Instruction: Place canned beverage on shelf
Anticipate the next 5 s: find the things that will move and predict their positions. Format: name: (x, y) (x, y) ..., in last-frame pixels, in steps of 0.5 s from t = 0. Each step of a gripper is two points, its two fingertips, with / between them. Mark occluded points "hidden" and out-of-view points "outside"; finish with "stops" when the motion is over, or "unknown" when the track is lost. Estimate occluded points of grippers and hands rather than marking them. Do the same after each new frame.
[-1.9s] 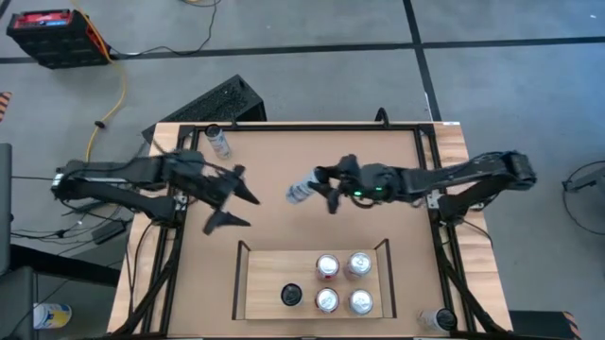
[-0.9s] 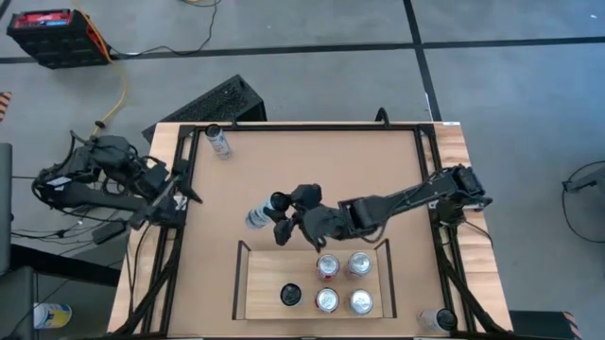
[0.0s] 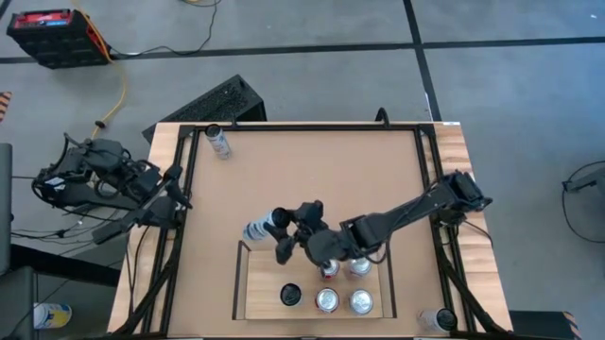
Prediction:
slim silver can with black lid: (265, 225) (284, 242) (293, 247) (292, 258) (286, 264) (286, 265) (285, 266) (283, 269) (283, 269) (283, 269) hidden
robot's left gripper: (193, 210)/(177, 228) (204, 185)/(201, 204) (209, 189)/(207, 206) (216, 188)/(215, 206) (218, 188)/(217, 206) (218, 188)/(217, 206) (219, 188)/(217, 206) (214, 194)/(211, 212) (212, 213)/(204, 230) (222, 195)/(215, 214) (220, 192)/(214, 211)
robot's right gripper: (266, 222)/(278, 210) (279, 243)/(289, 226) (289, 249)/(294, 230) (286, 260)/(290, 241) (281, 265)/(284, 247) (280, 268)/(285, 246) (276, 268)/(282, 246) (271, 271)/(276, 247) (271, 273)/(276, 248) (257, 269)/(259, 242) (250, 274)/(251, 249)

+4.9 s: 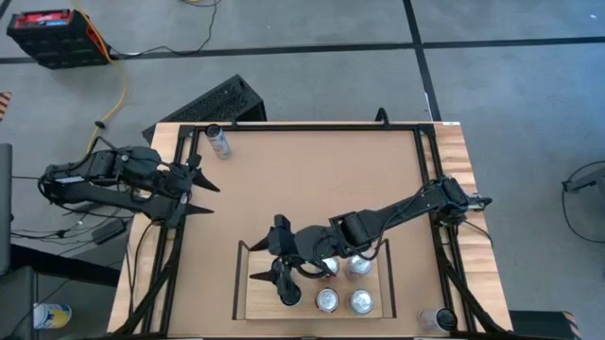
robot's left gripper: (221, 192)/(215, 211) (220, 196)/(212, 215) (221, 204)/(212, 222) (220, 207)/(210, 225) (224, 230)/(211, 247) (234, 246)/(223, 260) (247, 279)/(247, 279) (258, 293)/(257, 293) (268, 287)/(268, 287) (274, 279)/(274, 279) (277, 276)/(277, 276)
robot's right gripper: (250, 275)/(251, 249) (250, 260)/(252, 234) (247, 237)/(250, 212) (264, 215)/(269, 192) (278, 190)/(285, 170) (282, 186)/(288, 166) (290, 180)/(296, 160) stops

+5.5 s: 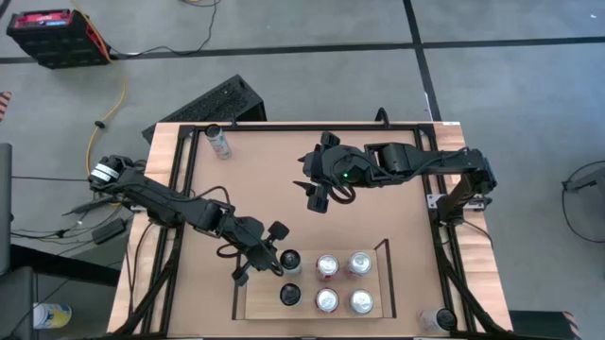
robot's left gripper: (282, 271)/(282, 271) (270, 270)/(270, 270) (219, 247)/(219, 247) (213, 163)/(213, 163) (240, 138)/(240, 138) (227, 119)/(227, 119) (210, 107)/(218, 115) (206, 110)/(222, 122) (207, 116)/(223, 128) (209, 125)/(223, 136) (211, 128)/(222, 137)
robot's right gripper: (294, 181)/(299, 161) (305, 192)/(311, 173) (324, 204)/(331, 185) (337, 208)/(342, 188) (343, 222)/(346, 201) stops

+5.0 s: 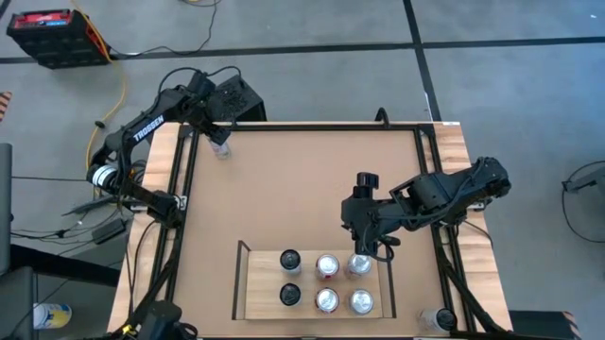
slim silver can with black lid: (218, 142) (221, 141) (249, 170) (260, 222) (258, 235) (255, 248) (253, 258) (257, 286) (257, 297) (256, 301) (257, 302)
robot's left gripper: (211, 128)/(222, 137) (215, 127)/(224, 135) (242, 150)/(248, 162) (255, 203)/(258, 218) (257, 234)/(262, 250) (252, 235)/(258, 250) (248, 243)/(254, 258) (249, 270)/(255, 285) (252, 280)/(260, 297) (253, 285)/(262, 300) (252, 286)/(261, 302)
robot's right gripper: (342, 225)/(344, 203) (342, 225)/(344, 203) (342, 224)/(344, 202) (343, 225)/(343, 202) (342, 219)/(338, 197) (348, 188)/(344, 166) (351, 175)/(347, 153) (347, 179)/(344, 157) (348, 196)/(344, 174) stops

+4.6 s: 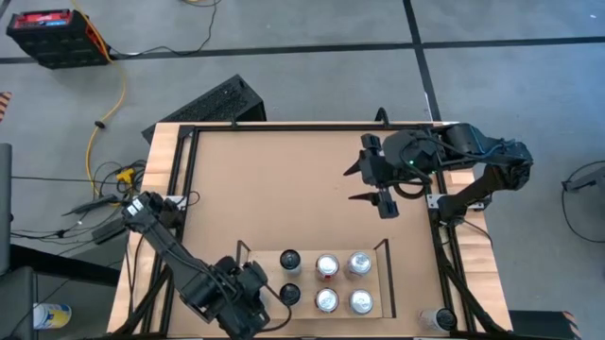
robot's left gripper: (251, 286)/(261, 302) (252, 287)/(262, 304) (252, 285)/(264, 307) (255, 287)/(267, 309) (259, 281)/(269, 304) (262, 280)/(272, 303) (262, 269)/(272, 293) (255, 251)/(260, 279) (241, 199)/(246, 227) (254, 205)/(250, 233) (259, 205)/(252, 233)
robot's right gripper: (349, 198)/(344, 176) (347, 198)/(343, 175) (347, 198)/(343, 175) (347, 198)/(344, 176) (347, 198)/(344, 176) (348, 199)/(344, 177) (348, 199)/(345, 177) (348, 218)/(347, 196) (385, 295)/(391, 276) (432, 332)/(449, 318) (436, 338)/(450, 321)

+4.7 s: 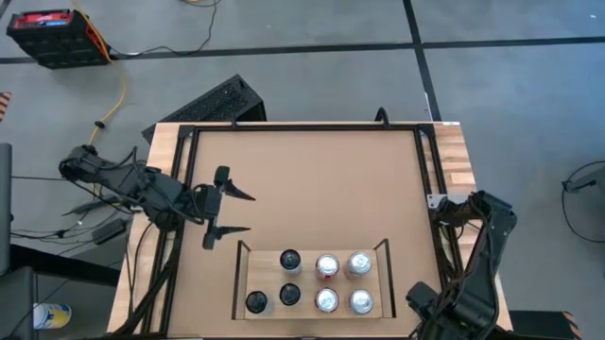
robot's right gripper: (433, 332)/(449, 317) (444, 333)/(459, 317) (445, 324)/(459, 309) (442, 327)/(457, 313) (439, 326)/(454, 312) (435, 328)/(450, 314) (434, 323)/(451, 306) (438, 325)/(459, 305) (433, 329)/(454, 309) (433, 325)/(449, 309) (432, 310)/(445, 295)

